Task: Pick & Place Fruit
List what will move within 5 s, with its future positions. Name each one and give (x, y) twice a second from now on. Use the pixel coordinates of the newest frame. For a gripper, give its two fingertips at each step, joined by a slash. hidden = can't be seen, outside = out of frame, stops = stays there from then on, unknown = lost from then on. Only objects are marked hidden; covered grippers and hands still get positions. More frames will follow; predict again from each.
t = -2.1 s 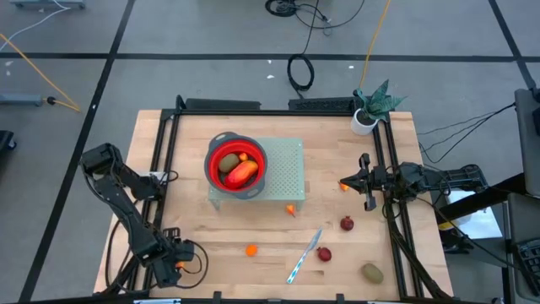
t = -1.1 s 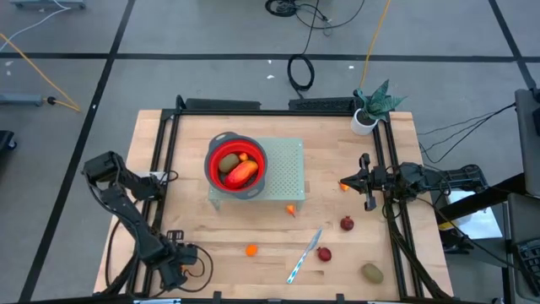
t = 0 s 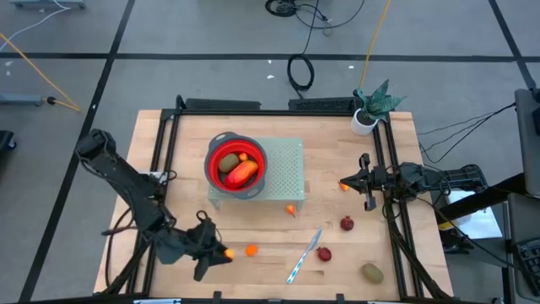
small orange carrot: (229, 254) (238, 228) (231, 201) (232, 201) (237, 199) (240, 168) (248, 140) (241, 148) (244, 153) hidden hidden
robot's left gripper: (232, 256)/(232, 262) (244, 228)/(243, 231) (236, 199)/(235, 199) (237, 200)/(237, 201) (242, 196)/(244, 202) (243, 162)/(249, 169) (250, 136)/(254, 142) (240, 146)/(244, 151) (245, 154)/(249, 159) (243, 152)/(247, 156) (240, 152)/(245, 157)

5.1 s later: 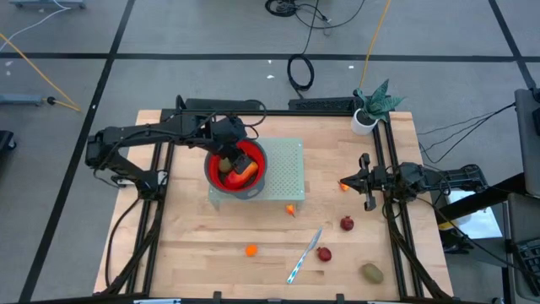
robot's left gripper: (239, 151)/(245, 158) (240, 138)/(248, 146) (240, 138)/(243, 141) (241, 151)/(241, 151) (220, 162)/(220, 162) (199, 165)/(199, 165) (185, 164)/(185, 164) (185, 168)/(185, 168) (192, 175)/(192, 175) (198, 185)/(198, 185) (204, 188)/(204, 189)
robot's right gripper: (340, 181)/(340, 181) (341, 180)/(341, 180) (342, 179)/(342, 179) (342, 179)/(342, 179) (342, 179)/(342, 179) (343, 168)/(343, 168) (342, 160)/(342, 160) (332, 158)/(332, 158) (328, 165)/(328, 165) (330, 180)/(330, 180) (344, 181)/(344, 181)

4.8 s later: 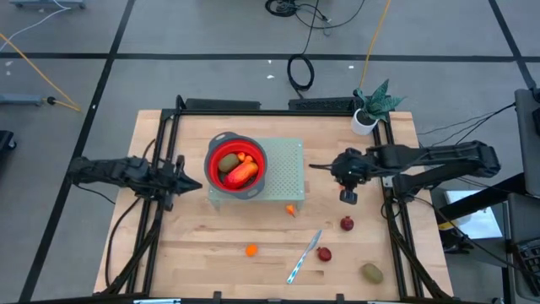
small orange carrot: (343, 186) (343, 186) (343, 186) (343, 185) (343, 184) (342, 182) (342, 181) (334, 183) (321, 180) (324, 159) (330, 148)
robot's right gripper: (337, 182)/(337, 182) (344, 183)/(345, 179) (345, 186)/(349, 176) (342, 188)/(346, 179) (344, 188)/(348, 180) (343, 188)/(347, 180) (341, 186)/(344, 181) (332, 190)/(335, 187) (317, 182)/(319, 180) (323, 159)/(320, 156) (330, 146)/(328, 141)

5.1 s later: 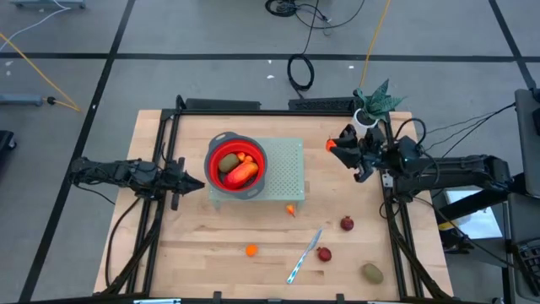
small orange carrot: (331, 145) (322, 149) (320, 151) (316, 159) (313, 168) (313, 170) (310, 168) (296, 173) (284, 172) (282, 171) (280, 171)
robot's left gripper: (204, 186)/(204, 187) (204, 186)/(204, 187) (204, 186)/(204, 187) (204, 186)/(204, 187) (204, 186)/(204, 187) (204, 186)/(204, 187) (204, 185)/(204, 186) (204, 179)/(204, 180) (189, 164)/(189, 165) (197, 163)/(197, 164) (225, 165)/(225, 167)
robot's right gripper: (328, 146)/(327, 141) (317, 151)/(317, 144) (315, 152)/(317, 144) (312, 160)/(313, 153) (308, 172)/(308, 166) (310, 176)/(309, 170) (308, 173)/(307, 167) (295, 177)/(293, 172) (283, 176)/(280, 172) (278, 175)/(276, 170) (278, 175)/(276, 170)

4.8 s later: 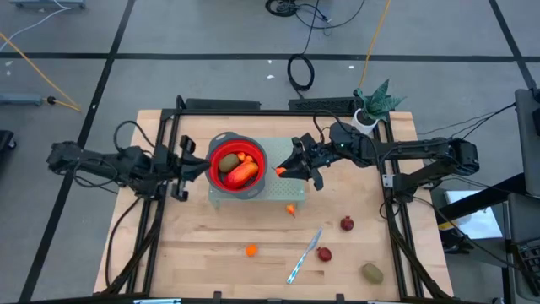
small orange carrot: (280, 171) (280, 172) (280, 174) (280, 175) (280, 173) (278, 170) (278, 171) (278, 172) (277, 172) (262, 164) (242, 155)
robot's left gripper: (212, 164)/(212, 165) (242, 166)/(242, 170) (262, 159)/(262, 173) (272, 162)/(272, 177) (277, 161)/(277, 176) (278, 163)/(277, 174) (277, 171)/(277, 171) (276, 173)/(276, 173) (276, 170)/(276, 170) (261, 157)/(261, 157) (244, 148)/(244, 148)

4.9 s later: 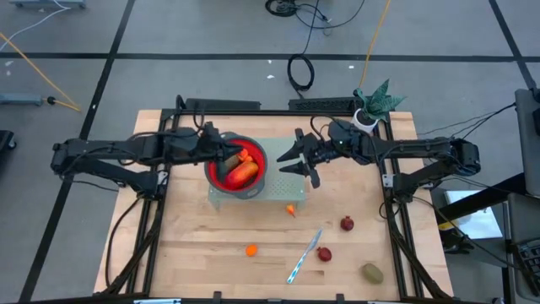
robot's left gripper: (243, 147)/(243, 147) (248, 153)/(248, 153) (246, 152)/(246, 152) (246, 152)/(246, 153) (239, 143)/(241, 149) (212, 137)/(213, 139) (214, 149)/(214, 149) (207, 157)/(207, 157) (192, 161)/(192, 161) (195, 170)/(195, 170) (202, 180)/(202, 181)
robot's right gripper: (279, 169)/(276, 161) (278, 166)/(277, 164) (279, 168)/(279, 168) (279, 168)/(279, 168) (283, 168)/(283, 168) (310, 177)/(310, 177) (327, 186)/(327, 186) (333, 194)/(333, 194) (336, 195)/(336, 195) (338, 197)/(338, 195) (346, 205)/(345, 197)

